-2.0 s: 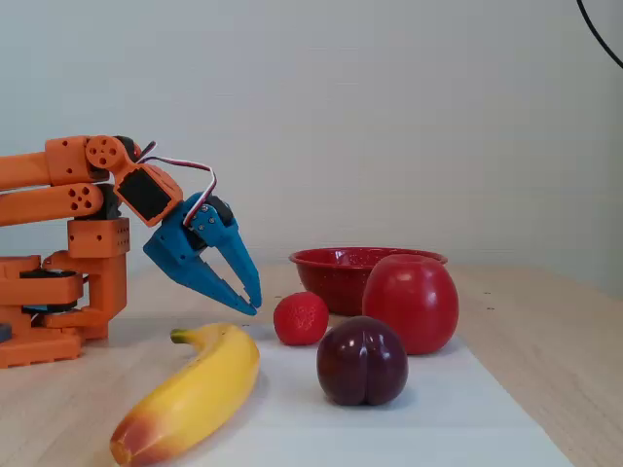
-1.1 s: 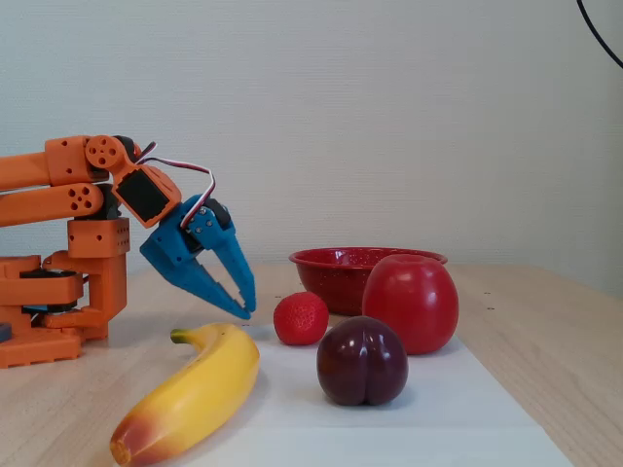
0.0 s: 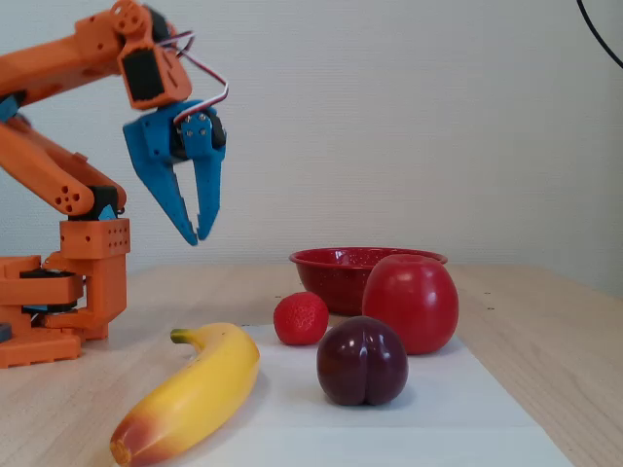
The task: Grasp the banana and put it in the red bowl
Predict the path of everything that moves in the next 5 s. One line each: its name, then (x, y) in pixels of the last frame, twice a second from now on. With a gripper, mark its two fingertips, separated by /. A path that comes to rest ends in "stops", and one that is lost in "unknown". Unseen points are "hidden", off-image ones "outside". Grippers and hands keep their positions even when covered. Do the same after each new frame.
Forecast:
yellow banana: (192, 396) (192, 396) (192, 396) (192, 396) (200, 392) (191, 395) (182, 397) (178, 398) (169, 396) (194, 272) (277, 203)
blue robot gripper: (194, 244)/(202, 239) (199, 230)/(209, 225) (176, 246)/(187, 244) (156, 305)/(190, 308) (159, 342)/(261, 336) (150, 374)/(283, 350) (152, 390)/(287, 367) (152, 391)/(260, 388) (159, 389)/(235, 398) (195, 277)/(266, 293) (272, 224)/(335, 223)

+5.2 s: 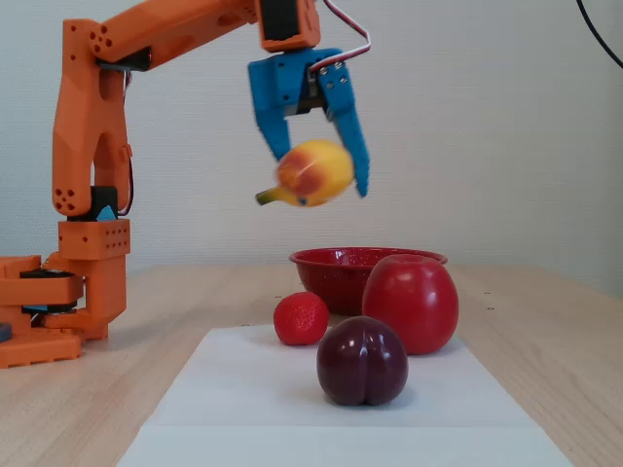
yellow banana: (311, 175) (319, 154) (340, 197) (362, 230) (366, 240) (370, 250) (378, 249) (380, 249) (386, 248) (390, 248) (381, 249)
blue robot gripper: (303, 203)/(363, 196) (318, 176)/(361, 163) (341, 218)/(378, 197) (362, 249)/(394, 223) (351, 223)/(371, 207) (341, 197)/(348, 192) (313, 159)/(319, 152) (273, 183)/(278, 175) (255, 242)/(260, 234) (264, 294)/(268, 286) (258, 312)/(261, 304)

